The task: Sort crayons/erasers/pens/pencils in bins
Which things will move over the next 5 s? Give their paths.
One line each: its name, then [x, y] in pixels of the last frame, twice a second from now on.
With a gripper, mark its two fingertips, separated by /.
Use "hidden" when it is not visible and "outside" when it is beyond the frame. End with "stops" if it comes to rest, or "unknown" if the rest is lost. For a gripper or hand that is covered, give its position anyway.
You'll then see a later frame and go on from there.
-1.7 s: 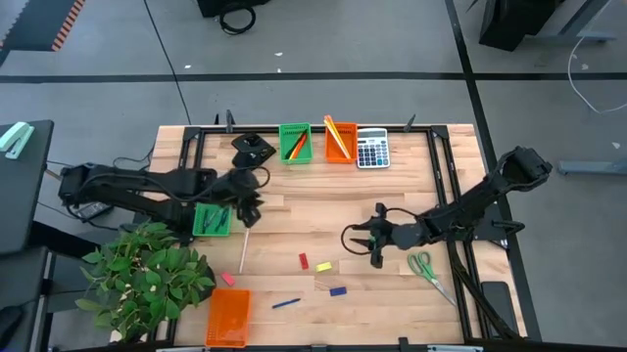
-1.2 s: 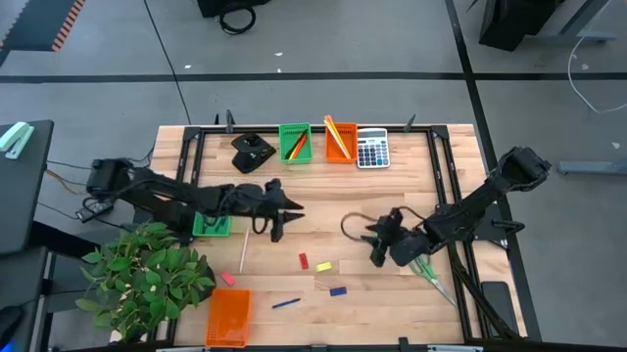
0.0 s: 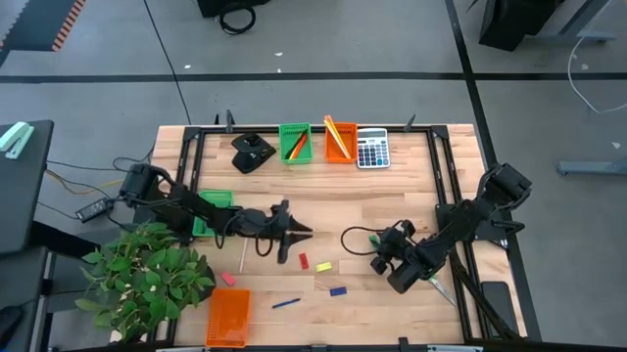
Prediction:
green eraser: [375, 241] [375, 241] [375, 241] [375, 241] [375, 241] [375, 241] [374, 241] [371, 249] [364, 241] [333, 240] [328, 240]
robot's left gripper: [312, 232]/[312, 237] [311, 237]/[311, 242] [312, 232]/[312, 237] [312, 227]/[313, 232] [312, 224]/[313, 229] [311, 218]/[312, 223] [311, 217]/[311, 221] [310, 216]/[311, 220] [311, 224]/[311, 228] [312, 225]/[311, 234] [330, 226]/[328, 239]
robot's right gripper: [372, 240]/[377, 233] [372, 242]/[379, 235] [373, 243]/[380, 236] [373, 243]/[380, 236] [372, 243]/[378, 236] [371, 242]/[377, 235] [368, 242]/[373, 237] [367, 249]/[369, 246] [359, 239]/[361, 236] [329, 240]/[330, 236] [325, 237]/[326, 233]

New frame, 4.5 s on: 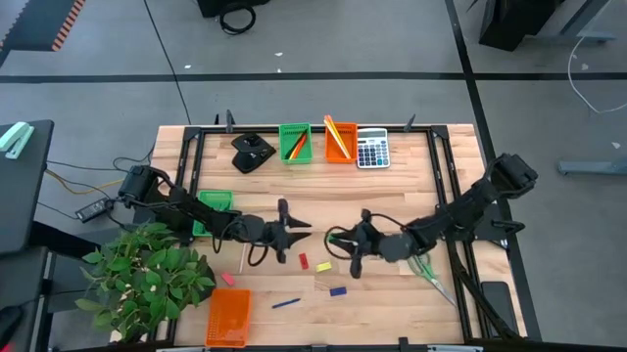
green eraser: [333, 240] [328, 240] [326, 241] hidden hidden hidden hidden hidden hidden [322, 248] [322, 248]
robot's left gripper: [311, 226]/[311, 233] [327, 225]/[326, 239] [339, 232]/[336, 243] [337, 236]/[335, 246] [336, 238]/[335, 245] [335, 237]/[334, 242] [334, 236]/[334, 241] [334, 234]/[333, 238] [331, 234]/[331, 235] [330, 239]/[330, 243] [323, 240]/[323, 250]
robot's right gripper: [330, 240]/[331, 236] [325, 237]/[325, 233] [327, 238]/[328, 235] [326, 240]/[327, 236] [325, 239]/[325, 235] [324, 239]/[326, 233] [325, 239]/[326, 233] [325, 243]/[326, 235] [325, 249]/[326, 232] [343, 255]/[344, 239] [357, 261]/[360, 244]

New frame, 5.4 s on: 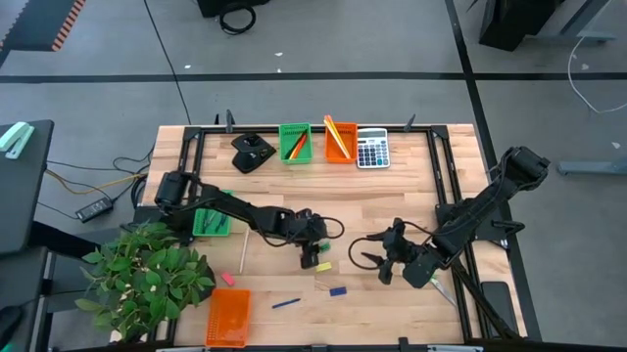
robot's left gripper: [321, 240]/[323, 250] [323, 241]/[325, 251] [321, 248]/[323, 255] [316, 252]/[316, 256] [297, 253]/[298, 255] [291, 256]/[291, 261] [289, 255]/[287, 269] [291, 254]/[289, 266] [293, 252]/[292, 259] [289, 257]/[289, 257] [277, 273]/[277, 273]

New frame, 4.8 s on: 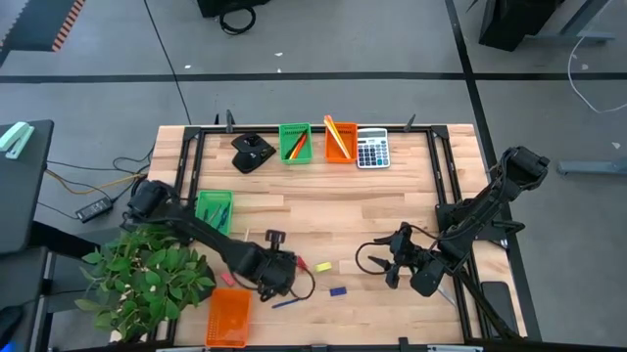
potted green plant: [147, 282] [141, 285] [137, 288] [136, 288] [138, 287] [143, 286] stops
robot's left gripper: [284, 260]/[284, 260] [266, 290]/[266, 290] [250, 301]/[250, 301] [237, 310]/[237, 310] [237, 300]/[237, 312] [257, 285]/[258, 300] [290, 258]/[286, 271] [303, 250]/[295, 262] [306, 257]/[297, 268] [305, 258]/[298, 267] [299, 261]/[298, 263]
robot's right gripper: [369, 257]/[374, 241] [369, 259]/[374, 243] [371, 266]/[375, 249] stops

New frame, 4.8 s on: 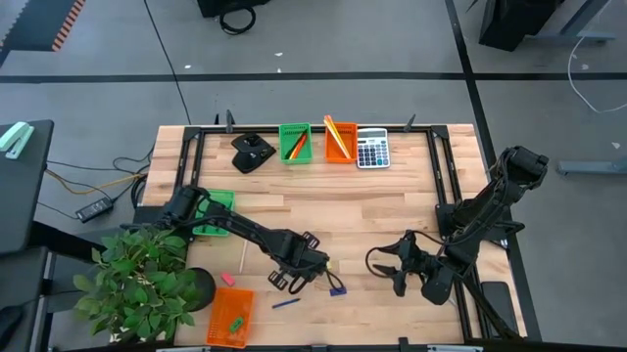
robot's left gripper: [301, 261]/[298, 264] [295, 263]/[293, 266] [280, 266]/[279, 269] [268, 273]/[266, 276] [277, 269]/[276, 275] [274, 264]/[272, 276] [275, 266]/[273, 278] [274, 275]/[272, 287] [277, 273]/[273, 284] [280, 275]/[275, 282] [283, 272]/[278, 279]

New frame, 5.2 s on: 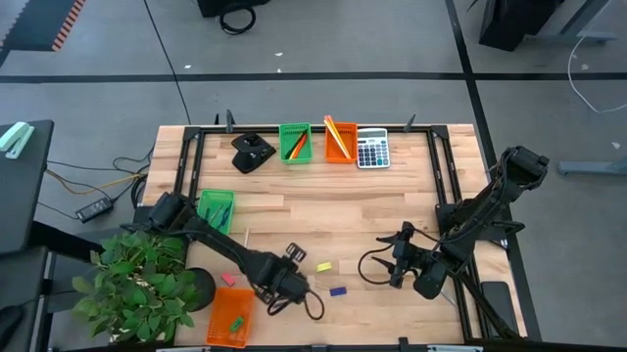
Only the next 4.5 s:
robot's left gripper: [290, 272]/[286, 277] [290, 274]/[289, 274] [295, 271]/[287, 281] [296, 275]/[290, 282] [294, 275]/[289, 281] [279, 276]/[277, 280] [247, 299]/[246, 302] [254, 292]/[253, 294] [310, 266]/[310, 267] [328, 266]/[328, 267]
robot's right gripper: [372, 257]/[377, 240] [373, 259]/[377, 243] [374, 263]/[377, 246] [374, 262]/[377, 245] [373, 261]/[377, 244] [373, 261]/[377, 244] [373, 261]/[377, 244] [373, 261]/[377, 244] [366, 258]/[370, 241] [351, 285]/[351, 267]

